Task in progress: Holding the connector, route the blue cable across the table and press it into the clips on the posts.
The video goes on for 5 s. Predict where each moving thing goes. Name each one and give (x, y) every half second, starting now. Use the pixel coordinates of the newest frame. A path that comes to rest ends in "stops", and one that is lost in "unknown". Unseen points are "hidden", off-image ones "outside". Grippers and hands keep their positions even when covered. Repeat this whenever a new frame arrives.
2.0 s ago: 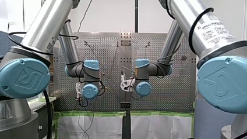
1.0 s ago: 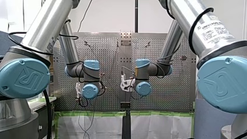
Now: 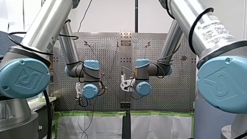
robot's right gripper: (132, 83) (132, 83) (132, 83) (132, 83) (132, 83) (132, 83) (132, 83) (132, 83) (132, 83) (131, 84) (130, 96)

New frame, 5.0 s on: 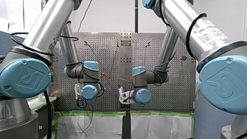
blue cable with connector: (93, 106) (92, 105) (89, 97) (84, 88) (83, 81) (83, 76) (81, 73) (80, 70) (78, 68) stops
robot's left gripper: (99, 86) (99, 84) (95, 73) (87, 63) (87, 57) (86, 47) (84, 40) (86, 44) (82, 42) (80, 41) (80, 41)
robot's right gripper: (130, 96) (130, 98) (125, 84) (120, 68) (115, 50) (112, 46) (111, 44) (109, 45) (108, 45) (106, 38) (106, 43)

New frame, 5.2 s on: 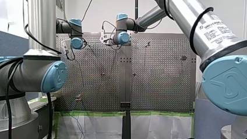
robot's left gripper: (80, 41) (77, 42) (78, 44) (78, 49) (76, 51) (72, 52) (75, 53) (80, 50) (85, 42) (89, 38) (93, 42)

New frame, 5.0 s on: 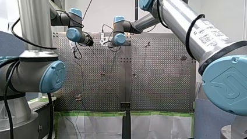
blue cable with connector: (81, 68) (81, 69) (81, 69) (80, 69) (80, 68) (82, 64) (81, 60) (81, 59) (82, 62) stops
robot's left gripper: (93, 42) (96, 45) (96, 48) (94, 48) (93, 51) (92, 58) (94, 66) (96, 71) (96, 77) stops
robot's right gripper: (109, 45) (109, 45) (109, 46) (109, 46) (108, 47) (109, 55) (111, 64) (113, 72) (115, 75) (115, 77) (116, 74)

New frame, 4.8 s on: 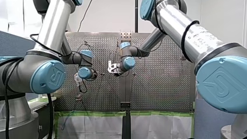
robot's left gripper: (95, 75) (95, 75) (96, 77) (95, 73) (94, 75) (92, 77) (94, 78) (102, 70) (107, 67) (110, 69) (112, 74)
robot's right gripper: (115, 74) (116, 74) (119, 78) (120, 75) (121, 75) (122, 75) (123, 75) (121, 75) (121, 75) (122, 75) (124, 75)

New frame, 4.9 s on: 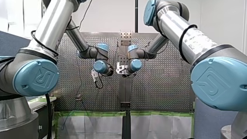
blue cable with connector: (84, 59) (85, 60) (85, 60) (85, 60) (86, 58) (87, 54) (89, 51) (90, 49) (91, 47) stops
robot's left gripper: (112, 72) (111, 77) (110, 75) (110, 75) (109, 73) (110, 65) (111, 54) (112, 42) (114, 46) (112, 47) (111, 45)
robot's right gripper: (123, 75) (124, 75) (124, 75) (124, 76) (125, 70) (128, 64) (129, 57) (131, 45) (134, 34) (134, 39) (135, 44)

